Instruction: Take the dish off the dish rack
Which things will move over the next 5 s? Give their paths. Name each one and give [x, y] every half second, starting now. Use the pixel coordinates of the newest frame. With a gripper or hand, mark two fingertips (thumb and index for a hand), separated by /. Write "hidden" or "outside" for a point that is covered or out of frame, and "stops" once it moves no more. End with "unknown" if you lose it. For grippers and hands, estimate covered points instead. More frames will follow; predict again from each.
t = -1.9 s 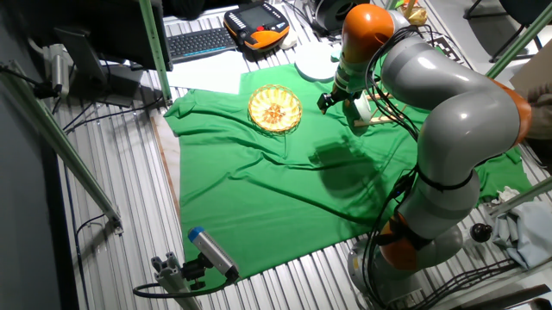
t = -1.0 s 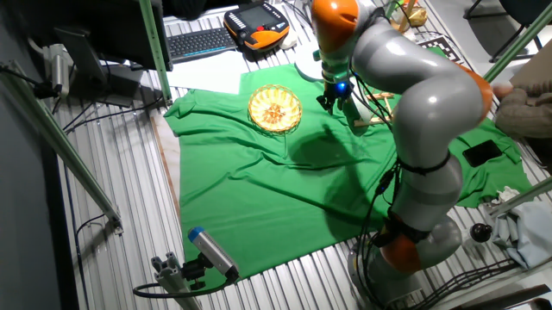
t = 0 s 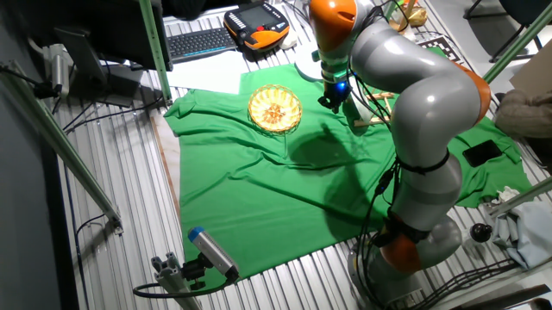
human hand on the right: outside outside outside outside outside outside [482, 63]/[474, 60] [475, 66]/[463, 59] [473, 68]/[461, 59] [473, 68]/[460, 59] [469, 67]/[456, 55]
gripper: [334, 111]/[334, 111] [334, 111]/[334, 111] [334, 111]/[334, 111] [334, 110]/[334, 110] [333, 110]/[335, 109] [333, 100]/[343, 96] [334, 95]/[351, 87] [340, 92]/[357, 84] [345, 90]/[361, 81] [352, 88]/[367, 78] [359, 85]/[366, 80]

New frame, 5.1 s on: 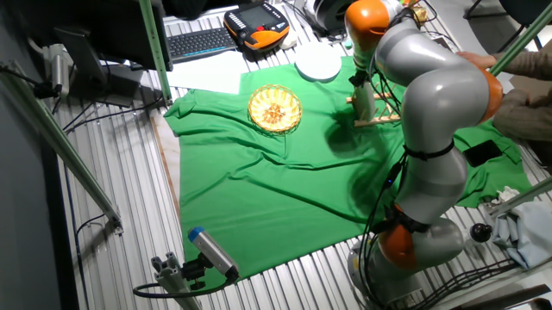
white plate: [365, 101] [365, 100] [358, 96] [359, 90] [350, 87] [336, 94] [330, 96] [329, 96] [323, 94] [305, 93] [292, 95]
wooden dish rack: [375, 108] [373, 109] [362, 113] stops
human hand on the right: [468, 66]/[455, 54] [475, 71]/[465, 65] [478, 75]/[468, 69] outside outside outside outside outside outside outside outside
gripper: [359, 85]/[366, 81] [361, 83]/[366, 80] [365, 76]/[367, 74] [366, 70]/[368, 68] [359, 67]/[361, 66] [345, 77]/[348, 76] [342, 80]/[344, 79] [342, 80]/[344, 79] [335, 79]/[338, 79] [318, 81]/[321, 81] [310, 86]/[312, 86]

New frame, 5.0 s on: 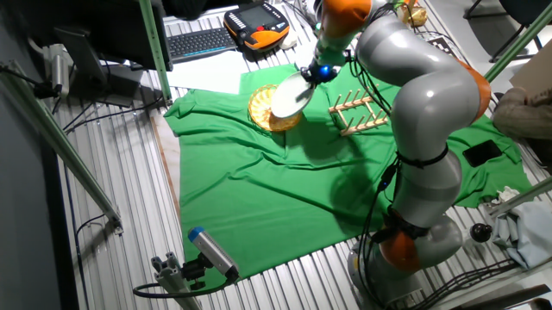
white plate: [292, 95] [290, 99] [287, 102] [288, 102] [288, 106] [279, 104] [276, 102] [279, 107] stops
gripper: [310, 86]/[312, 86] [307, 89]/[310, 89] [304, 95]/[306, 95] [305, 94]/[307, 94] [304, 94]/[307, 94] [294, 94]/[296, 94] [293, 94]/[295, 95] [290, 93]/[299, 94] [286, 92]/[304, 91] [295, 94]/[305, 91] [309, 93]/[310, 92]

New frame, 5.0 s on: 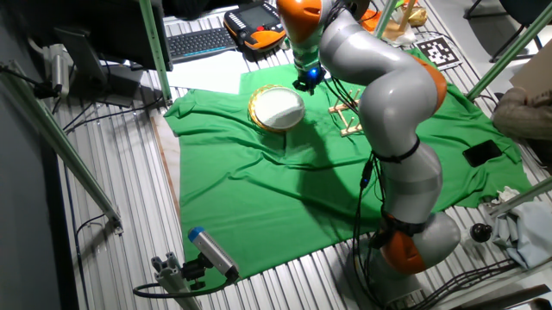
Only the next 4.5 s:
white plate: [317, 61] [317, 61] [317, 61] hidden hidden [357, 102] stops
human hand on the left: outside [299, 17]/[297, 27] [328, 50]/[322, 54] [344, 59]/[339, 64] [350, 71]/[344, 77] [353, 84]/[346, 90] [263, 33]/[255, 37] [206, 6]/[198, 11] [198, 18]/[191, 25] [191, 28]/[186, 37]

